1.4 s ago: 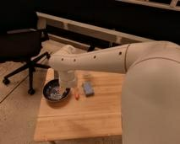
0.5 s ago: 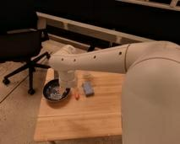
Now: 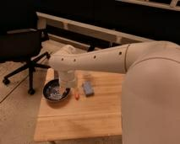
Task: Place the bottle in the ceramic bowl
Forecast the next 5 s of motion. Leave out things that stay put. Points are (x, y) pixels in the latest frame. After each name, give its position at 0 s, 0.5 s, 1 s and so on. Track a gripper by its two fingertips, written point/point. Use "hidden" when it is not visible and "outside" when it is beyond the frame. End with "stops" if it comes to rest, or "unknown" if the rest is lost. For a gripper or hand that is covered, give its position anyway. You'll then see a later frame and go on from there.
robot's right gripper: (62, 94)/(80, 92) (62, 94)/(80, 92) (62, 90)/(80, 88) (63, 78)/(80, 75) (64, 78)/(80, 74) (61, 77)/(76, 73) (61, 72)/(76, 68) (64, 70)/(78, 68) (64, 72)/(77, 69) (65, 73)/(79, 71) (65, 75)/(78, 73)

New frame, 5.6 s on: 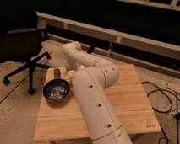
small white bottle: (72, 75) (72, 75) (72, 71) (70, 65) (63, 66) (61, 68) (55, 72) (54, 76) (56, 81) (56, 86) (55, 90)
robot's right gripper: (65, 78)/(78, 75) (68, 78)/(77, 76) (71, 72)/(72, 72) (68, 66)/(69, 66) (61, 68)/(62, 67) (59, 68)/(60, 68) (52, 73)/(53, 73) (52, 77)/(53, 76) (54, 82)/(55, 81) (54, 85)/(55, 85) (53, 92)/(54, 92)

